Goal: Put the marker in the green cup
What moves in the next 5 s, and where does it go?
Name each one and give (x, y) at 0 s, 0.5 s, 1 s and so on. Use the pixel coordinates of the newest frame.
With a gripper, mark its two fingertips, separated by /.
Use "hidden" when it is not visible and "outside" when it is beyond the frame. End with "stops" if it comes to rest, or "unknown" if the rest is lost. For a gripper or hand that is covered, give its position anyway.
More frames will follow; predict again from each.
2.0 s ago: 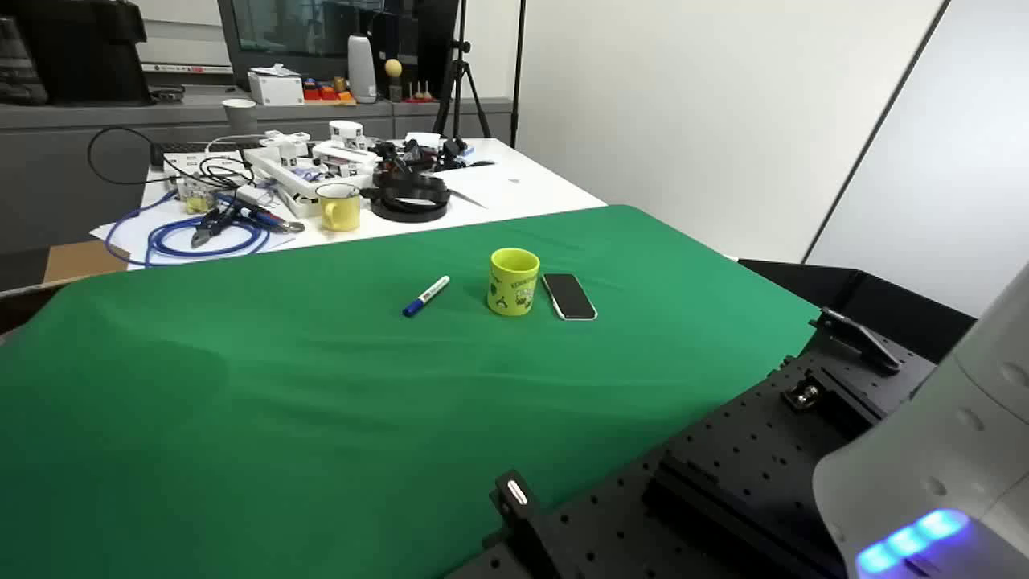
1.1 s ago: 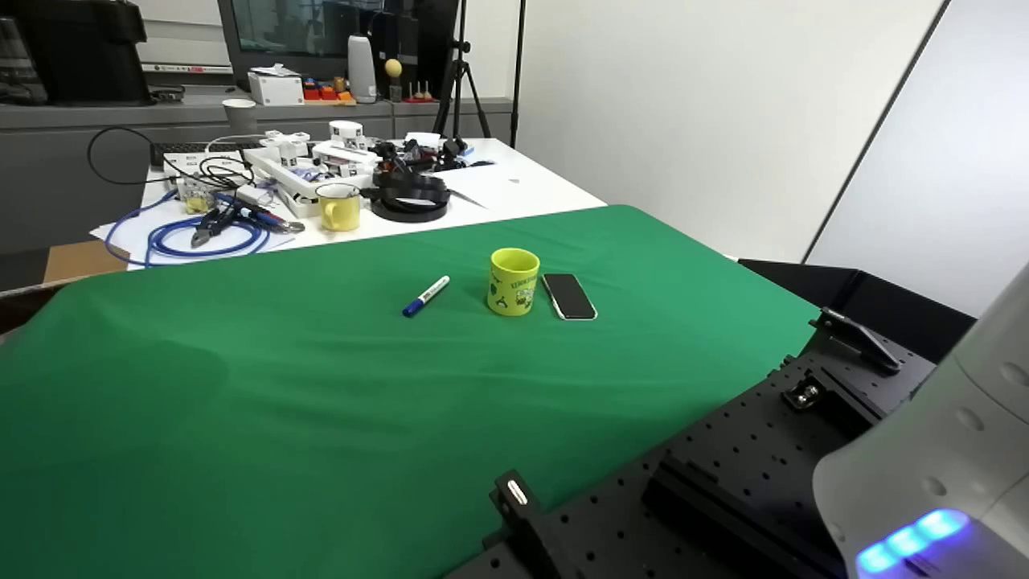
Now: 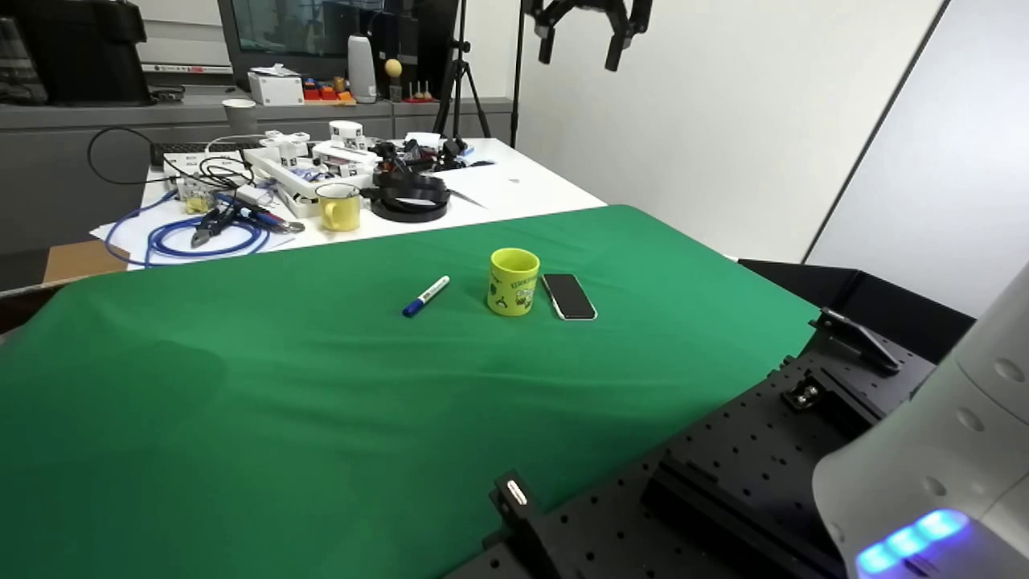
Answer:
gripper: (607, 70)/(547, 64) (520, 82)/(461, 71) (465, 79)/(406, 64) (467, 80)/(409, 65) (454, 170)/(405, 153) (435, 255)/(386, 240) (429, 264)/(381, 250) (440, 272)/(393, 257) (446, 295)/(400, 281) (444, 304)/(400, 290) (430, 308)/(409, 301)

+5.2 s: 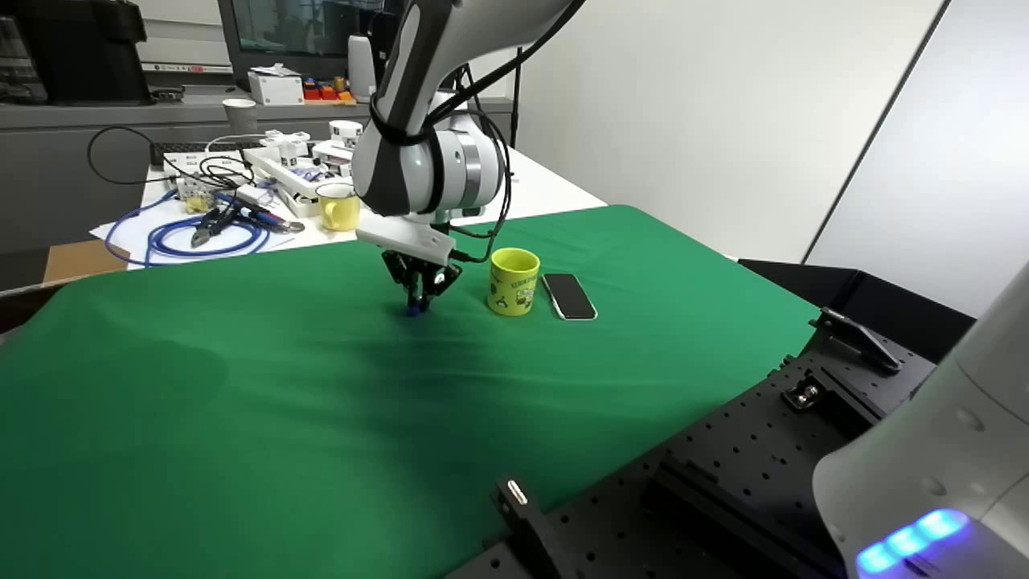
white marker with blue cap: (426, 296) (434, 282) (476, 238) (490, 218) (476, 183) (474, 170) (473, 159) (475, 166) (478, 174) (482, 201) (487, 227)
gripper: (425, 306)/(414, 303) (430, 290)/(422, 287) (468, 244)/(462, 240) (483, 217)/(478, 213) (472, 174)/(466, 170) (468, 139)/(462, 137) (467, 136)/(462, 134) (468, 139)/(462, 137) (472, 151)/(467, 150) (484, 182)/(479, 181) (487, 214)/(482, 213)

